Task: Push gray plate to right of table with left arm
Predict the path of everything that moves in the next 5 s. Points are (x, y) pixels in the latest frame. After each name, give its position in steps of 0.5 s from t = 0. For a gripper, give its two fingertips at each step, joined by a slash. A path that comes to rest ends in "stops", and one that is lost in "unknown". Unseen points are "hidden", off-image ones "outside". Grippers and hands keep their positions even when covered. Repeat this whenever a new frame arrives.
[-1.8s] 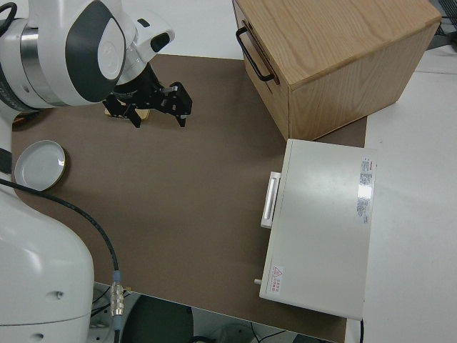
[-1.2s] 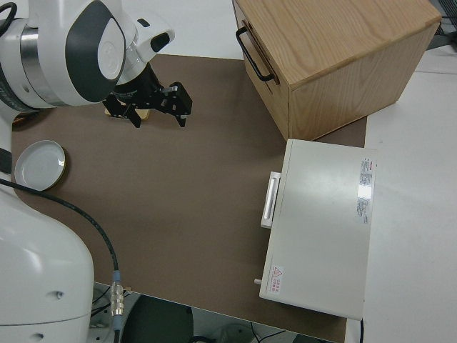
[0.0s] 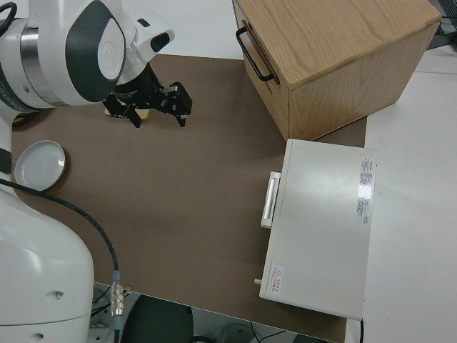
gray plate: (40, 166) (40, 166) (40, 166) (40, 166) (40, 166) (40, 166) (40, 166) (40, 166) (41, 167) (44, 170) (47, 173)
left gripper: outside outside outside outside outside (16, 172)/(2, 182) (24, 175)/(4, 187) (29, 178)/(9, 189) (29, 180)/(18, 185) (29, 179)/(22, 183) (29, 178)/(26, 182)

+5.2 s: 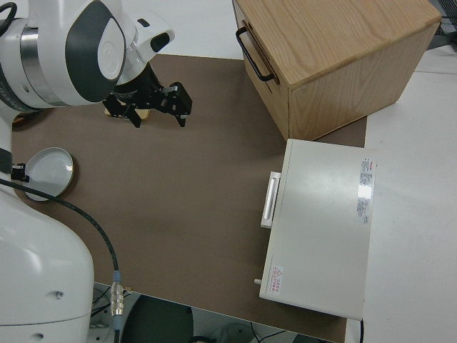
gray plate: (48, 174) (70, 177) (92, 180) (117, 181) (142, 182) (159, 186) (174, 189) stops
left gripper: (29, 178)/(28, 181) (51, 182)/(49, 185) (72, 187)/(71, 190) (97, 189)/(95, 192) (121, 191)/(120, 194) (137, 195)/(136, 197) (151, 196)/(149, 199) (152, 188)/(139, 195) (152, 180)/(129, 190) (152, 175)/(123, 186) outside

